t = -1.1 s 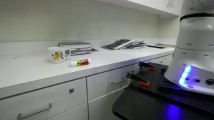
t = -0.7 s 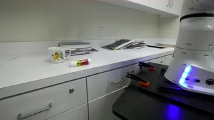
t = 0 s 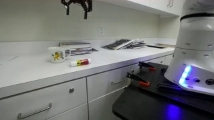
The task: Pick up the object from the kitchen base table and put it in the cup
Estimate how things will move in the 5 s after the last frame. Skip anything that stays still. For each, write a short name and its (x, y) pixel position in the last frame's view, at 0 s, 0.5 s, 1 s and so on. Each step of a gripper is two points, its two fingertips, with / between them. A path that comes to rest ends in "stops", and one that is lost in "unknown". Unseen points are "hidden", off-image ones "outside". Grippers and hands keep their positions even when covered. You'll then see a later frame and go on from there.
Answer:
glue stick: (81, 63) (81, 63) (81, 63) (81, 63) (81, 63) (80, 63) (78, 63) (75, 55) (69, 41) (63, 35) (56, 41)
gripper: (84, 19)/(68, 14) (86, 30)/(69, 29) (87, 34)/(72, 33) (87, 34)/(73, 34) (86, 46)/(74, 46) (85, 60)/(75, 59) (80, 62)/(76, 61) (75, 55)/(72, 54) (70, 40)/(66, 39) (64, 35)/(59, 34) (55, 40)/(50, 40)

